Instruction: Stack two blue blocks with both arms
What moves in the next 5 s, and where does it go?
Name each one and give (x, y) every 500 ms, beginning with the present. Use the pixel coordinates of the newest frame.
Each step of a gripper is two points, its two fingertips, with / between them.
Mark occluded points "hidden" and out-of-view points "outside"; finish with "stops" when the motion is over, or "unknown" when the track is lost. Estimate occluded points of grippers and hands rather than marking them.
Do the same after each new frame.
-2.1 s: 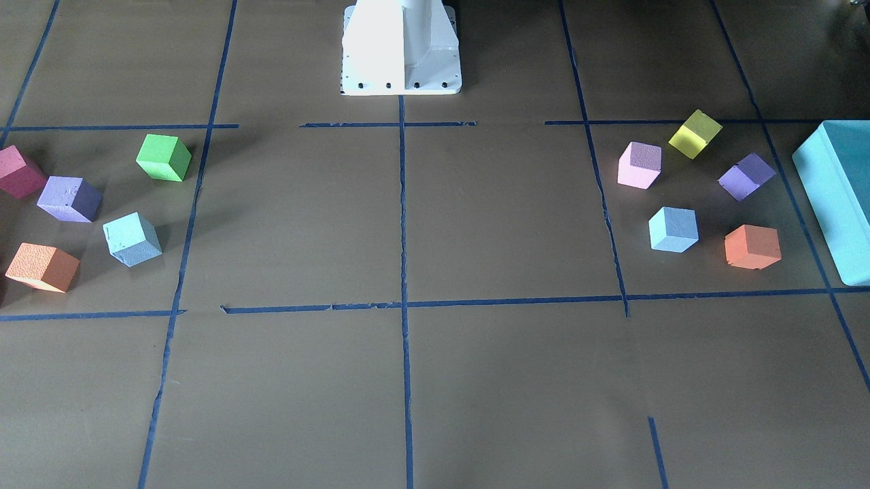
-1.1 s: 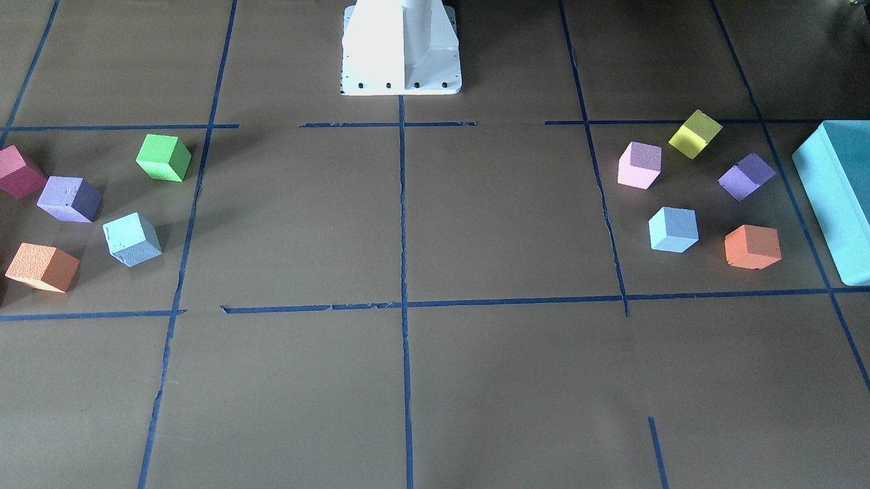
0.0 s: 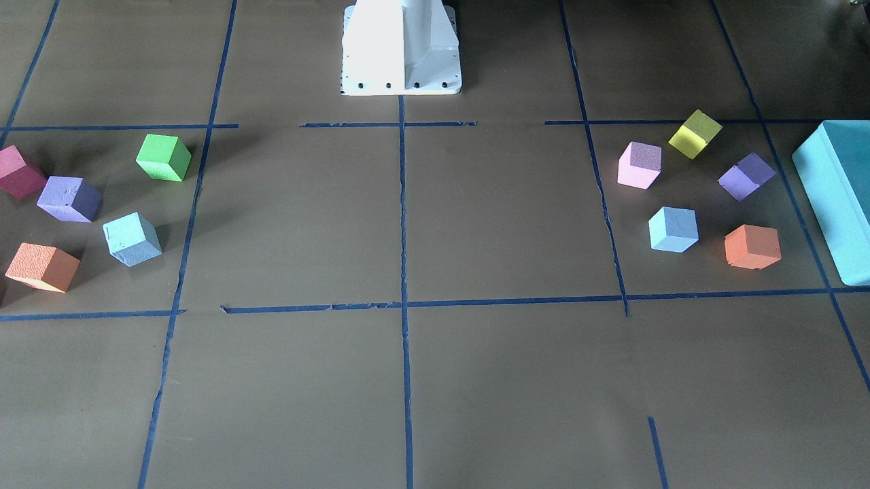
light blue block: (132, 239) (132, 239) (132, 239) (132, 239) (131, 240) (130, 241) (169, 240) (252, 238) (334, 235) hidden hidden
robot's right gripper: outside (76, 212)/(15, 233) (133, 223)/(76, 238) (145, 233)/(92, 248) (152, 243)/(102, 260) (153, 242)/(104, 258) (146, 240)/(116, 249) (211, 233)/(179, 240) (350, 243)/(319, 244) (406, 251)/(378, 252) (419, 253)/(390, 254)

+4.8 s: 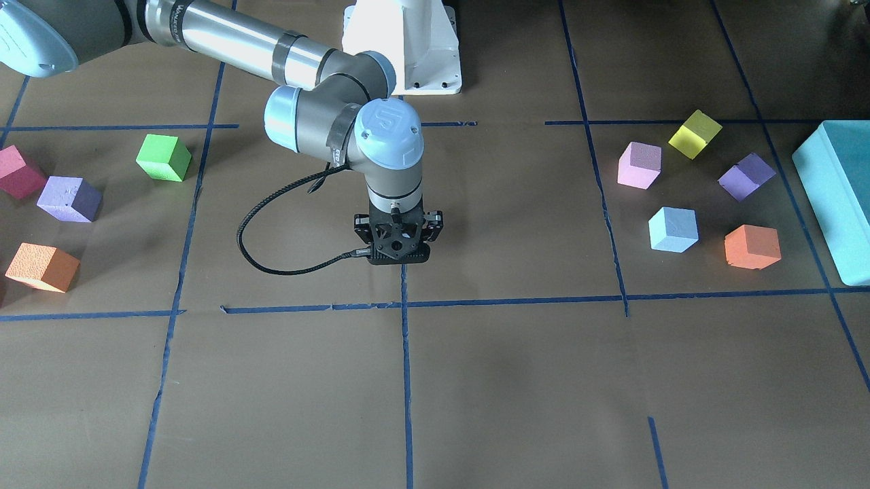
robot's left gripper: outside outside outside outside outside (858, 156)/(803, 145) (775, 169)/(721, 163) (718, 212)/(671, 207) (704, 225)/(658, 220) (696, 228)/(651, 224) (685, 229)/(655, 227)
robot's right gripper: (418, 252)/(390, 253) (421, 252)/(388, 253) (432, 248)/(384, 249) (446, 230)/(393, 231) (415, 190)/(354, 188) (278, 181)/(210, 185) (102, 184)/(28, 198) outside outside stops

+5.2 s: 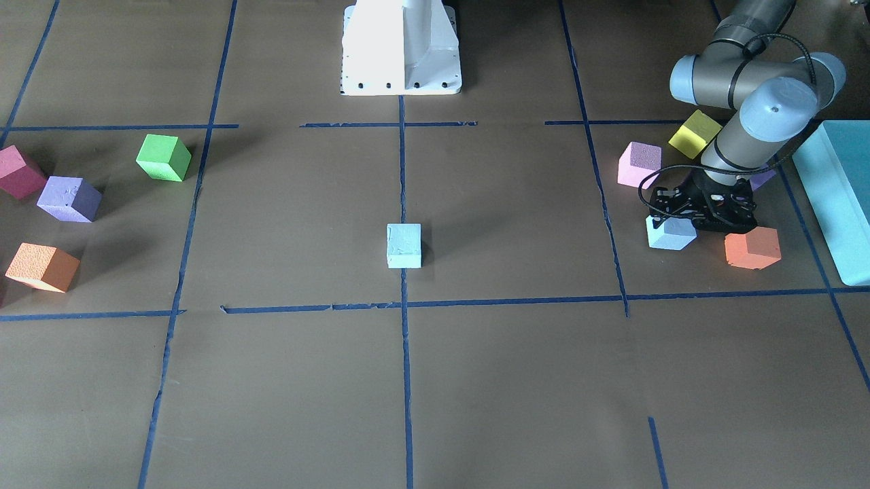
light blue block: (670, 227) (635, 205) (562, 186) (494, 187) (449, 204) (406, 220) (404, 225) stops
robot's left gripper: (680, 223)/(654, 221) (645, 197)/(615, 196) (551, 172)/(521, 172) (493, 184)/(462, 184) (433, 201)/(403, 201) (421, 216)/(391, 216) (419, 226)/(390, 226) (419, 226)/(388, 226) (431, 227)/(380, 227) (426, 209)/(372, 208) (492, 169)/(436, 167)

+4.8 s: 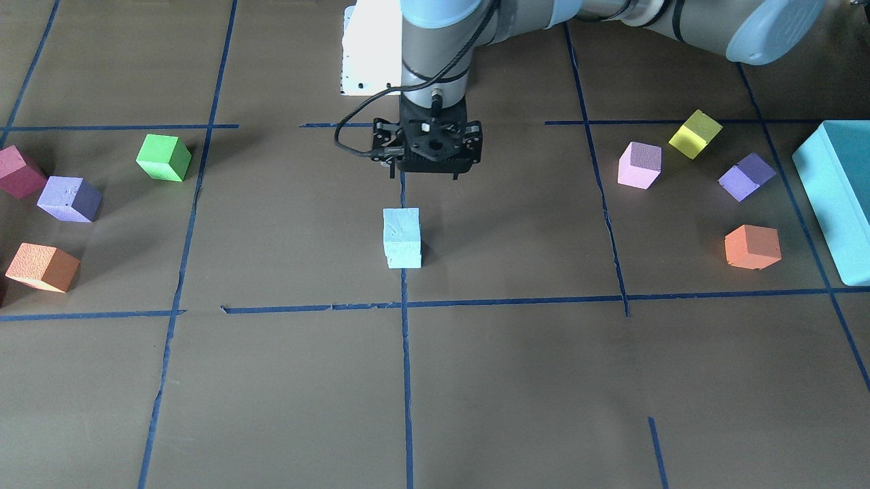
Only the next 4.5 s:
robot's left gripper: (453, 176)/(397, 174) (592, 178)/(533, 173) (802, 193)/(739, 184) outside outside stops

